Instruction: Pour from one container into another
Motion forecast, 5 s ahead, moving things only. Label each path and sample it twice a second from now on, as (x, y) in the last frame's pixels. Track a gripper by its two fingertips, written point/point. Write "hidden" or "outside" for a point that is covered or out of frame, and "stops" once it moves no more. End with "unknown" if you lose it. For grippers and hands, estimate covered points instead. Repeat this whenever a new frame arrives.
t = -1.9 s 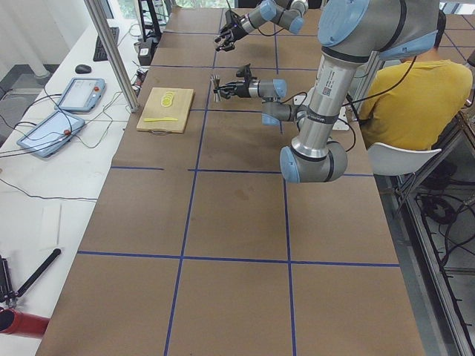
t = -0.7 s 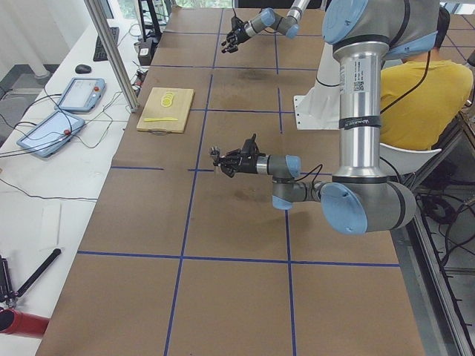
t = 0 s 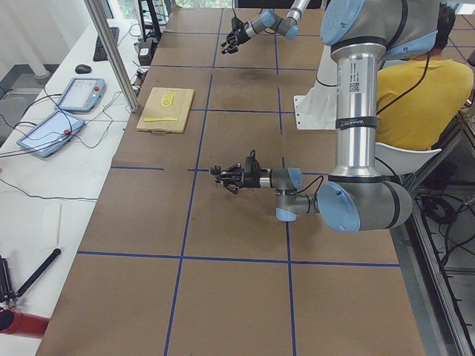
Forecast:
metal jigger: (217, 177) (219, 177) (221, 178) (224, 179) (226, 179) stops
small clear glass: (224, 48) (224, 48) (224, 48) (224, 48) (224, 48) (224, 48) (224, 48) (225, 49) (227, 51) (228, 52) (233, 56)
robot's left gripper: (216, 180)/(216, 177) (220, 182)/(221, 178) (222, 182)/(223, 179) (223, 183)/(224, 179) (224, 183)/(225, 179) (224, 184)/(226, 178) (225, 189)/(230, 172) (230, 188)/(236, 172) (243, 197)/(251, 181) (243, 223)/(254, 209) (226, 243)/(242, 231)
robot's right gripper: (222, 54)/(222, 49) (222, 54)/(222, 49) (222, 54)/(222, 49) (222, 54)/(222, 49) (222, 54)/(221, 49) (222, 54)/(221, 49) (221, 54)/(221, 49) (222, 55)/(221, 49) (222, 58)/(222, 52) (225, 57)/(225, 52) (230, 60)/(230, 55)

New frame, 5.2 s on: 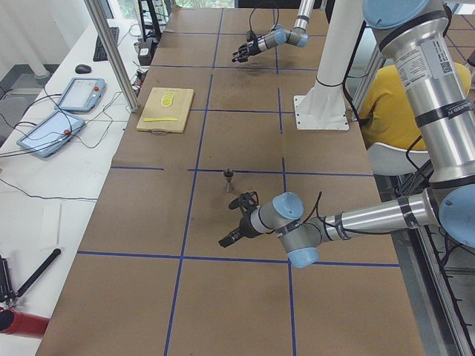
robot's left gripper: (221, 243)/(237, 232) (218, 241)/(235, 230) (218, 240)/(234, 229) (218, 241)/(234, 230) (220, 250)/(236, 235) (201, 244)/(214, 223) (179, 222)/(185, 198) (200, 230)/(205, 205) stops
robot's right gripper: (232, 62)/(233, 58) (235, 65)/(235, 60) (239, 67)/(240, 58) (248, 61)/(247, 53) (255, 53)/(254, 45) (247, 39)/(245, 31) (231, 21)/(230, 15) (225, 6)/(224, 0) (227, 5)/outside (227, 7)/(227, 2) (229, 12)/(228, 7)

